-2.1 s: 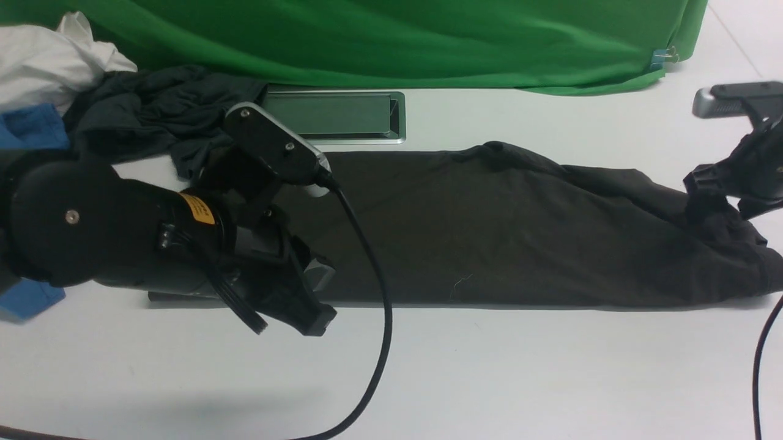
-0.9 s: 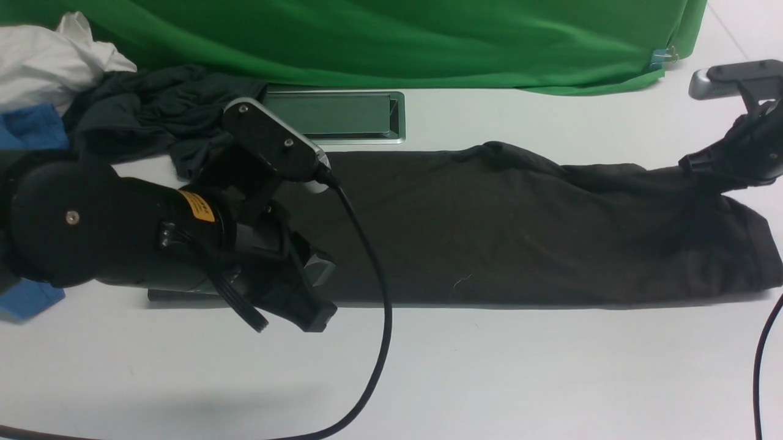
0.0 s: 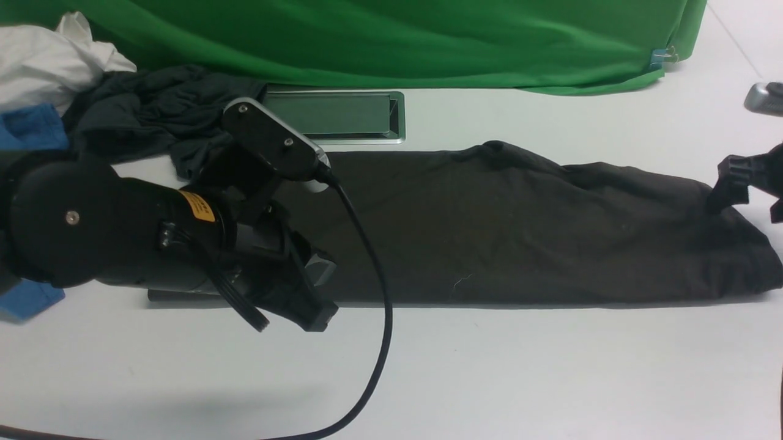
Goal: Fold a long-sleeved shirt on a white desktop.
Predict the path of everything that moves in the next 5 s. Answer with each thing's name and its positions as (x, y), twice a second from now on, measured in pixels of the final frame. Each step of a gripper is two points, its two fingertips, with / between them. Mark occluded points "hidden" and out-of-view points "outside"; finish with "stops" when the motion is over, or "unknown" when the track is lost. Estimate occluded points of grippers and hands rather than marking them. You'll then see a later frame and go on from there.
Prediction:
dark long-sleeved shirt: (464, 230) (464, 230) (492, 236) (560, 240) (510, 221) (463, 212) (437, 221) (428, 231) stops
robot's left gripper: (323, 267)/(325, 268) (323, 267)/(325, 268) (321, 272)/(323, 273) (310, 248)/(312, 250) (278, 216)/(280, 218) (266, 211)/(268, 212) (265, 213)/(267, 214) (266, 214)/(268, 216) (267, 198)/(269, 200) (268, 193)/(270, 194) (267, 204)/(269, 205)
robot's right gripper: (709, 207)/(766, 217) (709, 219)/(747, 225) (762, 216)/(767, 216) outside (668, 12)/(673, 13) (478, 21)/(482, 23) (381, 59)/(385, 60) (339, 51)/(376, 64) (471, 88)/(475, 87) (401, 219)/(402, 218) (322, 256)/(324, 256)

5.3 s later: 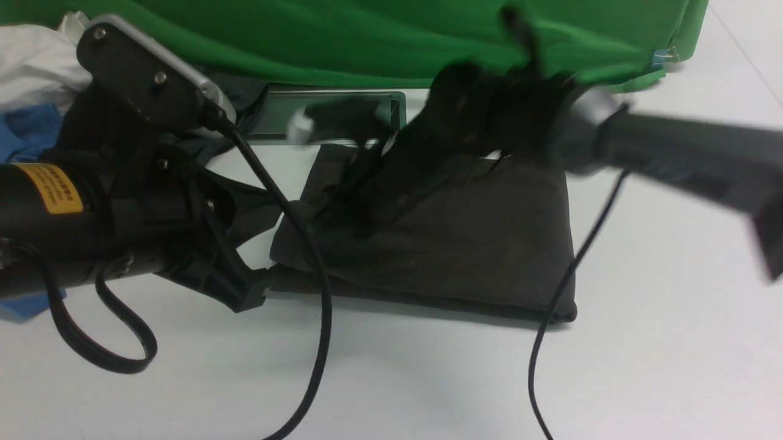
dark long-sleeved shirt: (427, 233) (425, 233) (420, 229) (414, 223) stops
robot's left gripper: (266, 207)/(268, 208) (324, 229)/(326, 230) (296, 250)/(298, 251) (279, 196)/(280, 197) (176, 118)/(179, 119) (49, 249)/(52, 250) (35, 264)/(38, 265) stops
robot's right gripper: (323, 234)/(324, 233) (549, 149)/(551, 148) (549, 193)/(553, 192) (512, 167)/(516, 167) (544, 86)/(549, 85) (667, 116)/(673, 115) outside outside outside outside outside

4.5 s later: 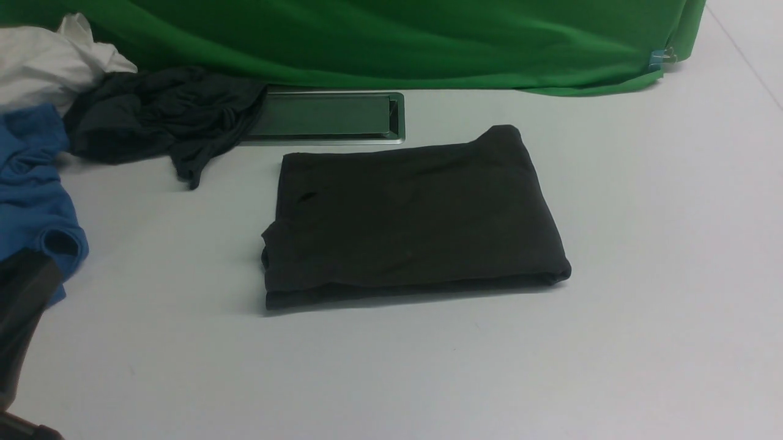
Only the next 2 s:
robot's left gripper: (37, 266)/(40, 267) (37, 266)/(40, 267) (37, 266)/(40, 267) (7, 331)/(10, 331) (45, 373)/(47, 373)

